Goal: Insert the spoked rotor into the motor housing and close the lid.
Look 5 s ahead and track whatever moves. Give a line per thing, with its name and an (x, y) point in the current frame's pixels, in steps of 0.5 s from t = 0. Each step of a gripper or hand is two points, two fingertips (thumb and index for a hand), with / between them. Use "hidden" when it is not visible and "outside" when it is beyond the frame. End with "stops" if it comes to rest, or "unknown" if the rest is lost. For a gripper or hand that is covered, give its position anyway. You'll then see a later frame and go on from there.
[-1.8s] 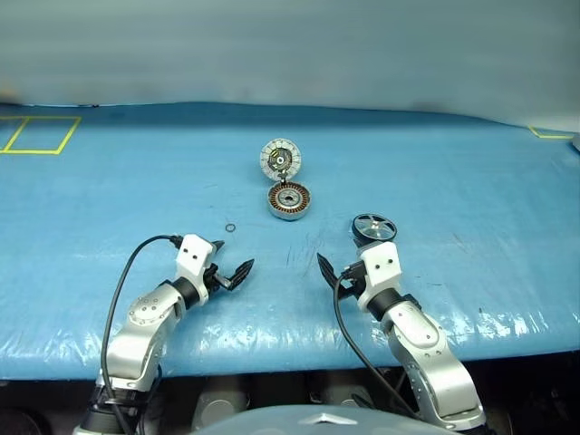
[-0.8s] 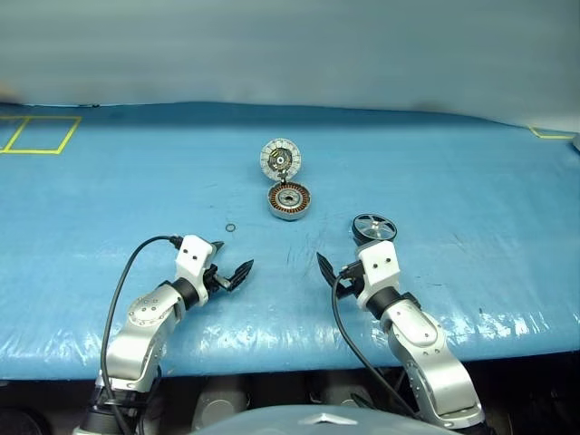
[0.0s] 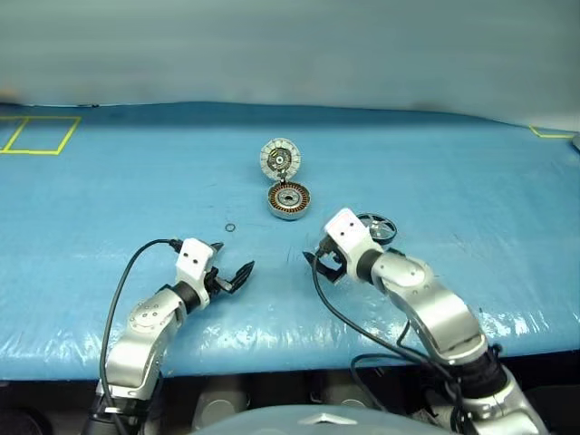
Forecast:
motor housing with copper coils: (289, 200) (289, 200) (289, 200) (287, 212) (280, 241) (273, 257) stops
round motor lid with circuit board: (280, 160) (280, 160) (280, 160) (283, 167) (285, 188) (282, 206) stops
small dark ring washer: (230, 227) (230, 227) (230, 227) (229, 229) (227, 232) (227, 232) (227, 232) (227, 232) (230, 231) (229, 232) (246, 241)
left gripper: (224, 243)/(255, 261) (227, 242)/(258, 261) (230, 241)/(261, 260) (226, 241)/(257, 259) (219, 242)/(250, 260) (218, 245)/(249, 263) (219, 246)/(248, 266) (216, 233)/(245, 254) (214, 218)/(242, 235) (224, 226)/(235, 233) (244, 237)/(249, 241)
right gripper: (303, 252)/(330, 232) (284, 236)/(306, 207) (275, 226)/(293, 192) (276, 231)/(293, 202) (266, 250)/(287, 227) (254, 271)/(280, 241) (251, 263)/(285, 232) (276, 253)/(307, 230) (296, 276)/(325, 254) (299, 278)/(328, 257) (298, 280)/(327, 258)

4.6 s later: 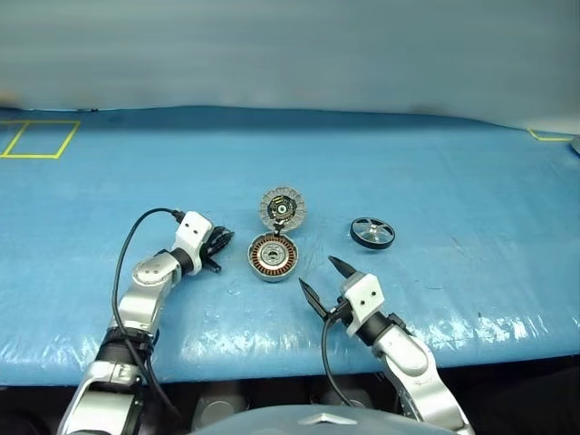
small dark ring washer: (229, 233) (250, 243) (272, 253) (283, 256) (283, 255) (278, 255) (277, 255) (276, 255) (276, 255) hidden hidden
left gripper: (227, 228)/(233, 233) (248, 239)/(253, 243) (270, 250)/(273, 254) (281, 254)/(284, 258) (281, 253)/(285, 257) (276, 252)/(280, 257) (274, 243)/(283, 266) (256, 239)/(262, 249) (249, 259)/(252, 263) (251, 271)/(254, 272) (254, 273)/(257, 274)
right gripper: (299, 277)/(328, 256) (298, 281)/(327, 259) (298, 284)/(327, 261) (297, 285)/(325, 261) (295, 284)/(323, 260) (294, 284)/(322, 260) (293, 284)/(321, 259) (307, 258)/(327, 243) (286, 254)/(296, 246) (272, 255)/(276, 250) (270, 255)/(274, 251)

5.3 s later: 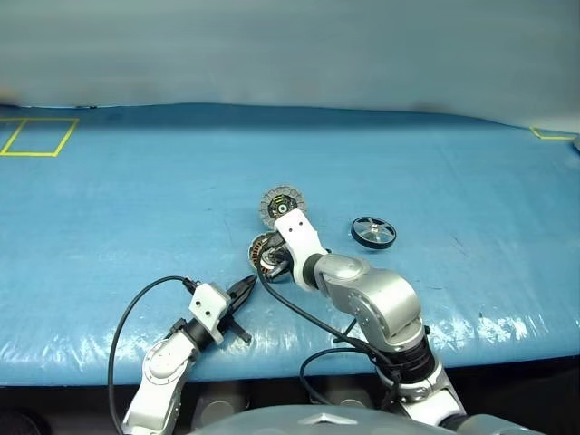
spoked rotor: (373, 232) (373, 232) (373, 232) (373, 232) (373, 232) (373, 232) (373, 232) (373, 232) (373, 233) (371, 235) (341, 236)
right gripper: (268, 255)/(273, 251) (269, 255)/(273, 251) (269, 255)/(273, 251) (269, 255)/(274, 252) (269, 255)/(274, 251) (274, 254)/(279, 250) (325, 244)/(332, 236) (360, 237)/(371, 227) (365, 237)/(376, 229) (365, 240)/(373, 234) (337, 241)/(344, 236)

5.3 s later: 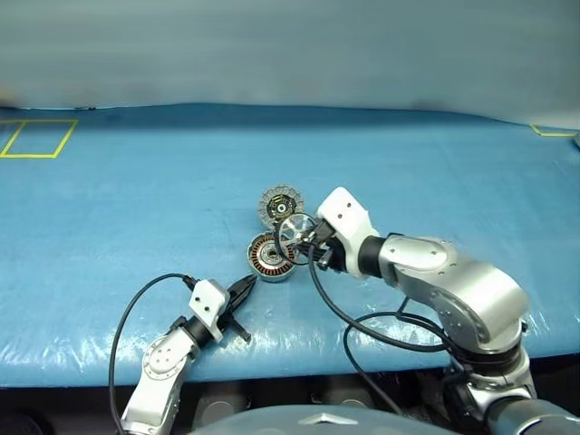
round motor lid with circuit board: (283, 208) (283, 208) (283, 208) (283, 208) (283, 208) (283, 208) (283, 208) (283, 208) (281, 213) (275, 242) (273, 252)
spoked rotor: (298, 239) (276, 249) (275, 251) (273, 254) (273, 254) (273, 254) (273, 254) (273, 254) (273, 254) (273, 254) hidden
right gripper: (296, 244)/(302, 238) (276, 255)/(281, 249) (275, 256)/(280, 250) (275, 261)/(283, 247) (274, 256)/(278, 250) (271, 250)/(276, 246) (277, 224)/(281, 221) (283, 199)/(286, 196) (278, 193)/(281, 190) (260, 232)/(263, 229) (254, 247)/(257, 244)

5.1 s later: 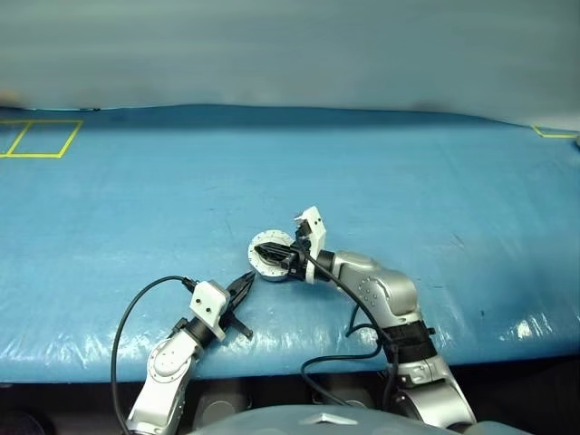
round motor lid with circuit board: (273, 253) (274, 252) (274, 251) (277, 235) (278, 227) (280, 219) (281, 219) (278, 230) (276, 244) (275, 251) (274, 252)
right gripper: (254, 248)/(256, 246) (272, 258)/(282, 246) (286, 268)/(306, 245) (295, 272)/(320, 244) (300, 264)/(322, 242) (305, 256)/(324, 239) (330, 219)/(336, 213) (299, 220)/(304, 216) (266, 232)/(269, 228) (262, 249)/(265, 246) (269, 254)/(278, 242)
human hand: outside outside outside (316, 269)/(296, 262) (434, 280)/(414, 266) (553, 292)/(533, 270) outside outside outside outside outside

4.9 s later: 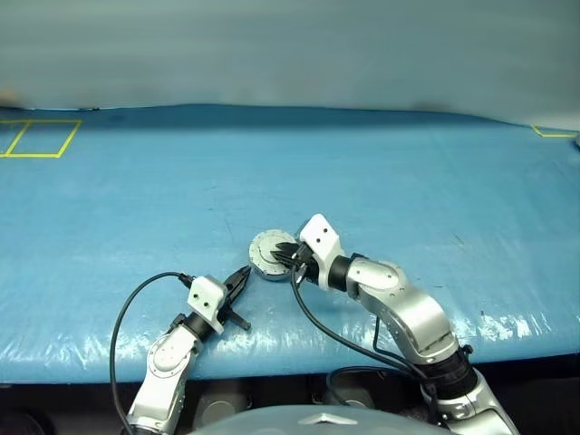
left gripper: (249, 266)/(252, 267) (249, 266)/(252, 268) (249, 265)/(252, 267) (247, 267)/(250, 269) (247, 267)/(250, 269) (239, 261)/(242, 262) (229, 253)/(232, 255) (242, 239)/(245, 241) (258, 245)/(261, 249) stops
right gripper: (270, 253)/(275, 245) (261, 258)/(285, 234) (254, 259)/(283, 234) (255, 256)/(280, 235) (254, 256)/(277, 234) (255, 255)/(278, 233) (256, 253)/(278, 231) (257, 253)/(279, 231) (260, 257)/(283, 234) (273, 263)/(300, 242) (293, 252)/(320, 253)

